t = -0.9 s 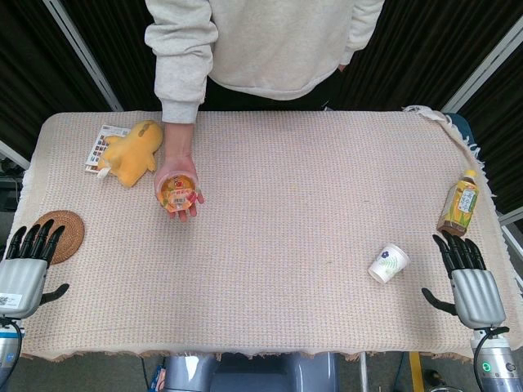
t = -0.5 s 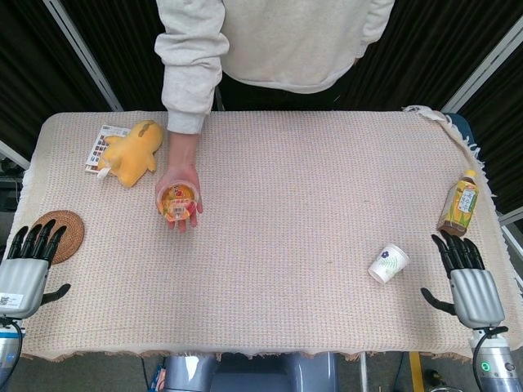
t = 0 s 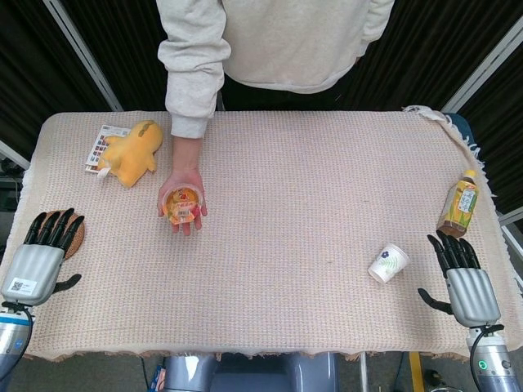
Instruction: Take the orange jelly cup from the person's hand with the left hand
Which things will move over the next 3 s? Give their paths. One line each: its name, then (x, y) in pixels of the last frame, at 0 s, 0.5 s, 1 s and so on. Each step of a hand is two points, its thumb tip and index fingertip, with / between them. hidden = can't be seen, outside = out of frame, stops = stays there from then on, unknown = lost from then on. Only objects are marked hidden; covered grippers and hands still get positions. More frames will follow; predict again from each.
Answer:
orange jelly cup: (181, 204) (181, 206) (181, 207) (183, 209) (191, 212) (168, 236) (142, 256)
left robot hand: (80, 276)/(83, 216) (123, 234)/(149, 176) (155, 232)/(184, 181) (178, 230)/(207, 188) (189, 229)/(216, 191) (165, 254)/(190, 217) (141, 273)/(160, 240)
person's hand: (160, 216)/(175, 233) (159, 218)/(176, 235) (160, 219)/(175, 237) (161, 221)/(178, 239) (164, 224)/(182, 243) (164, 223)/(189, 242) (164, 224)/(189, 242)

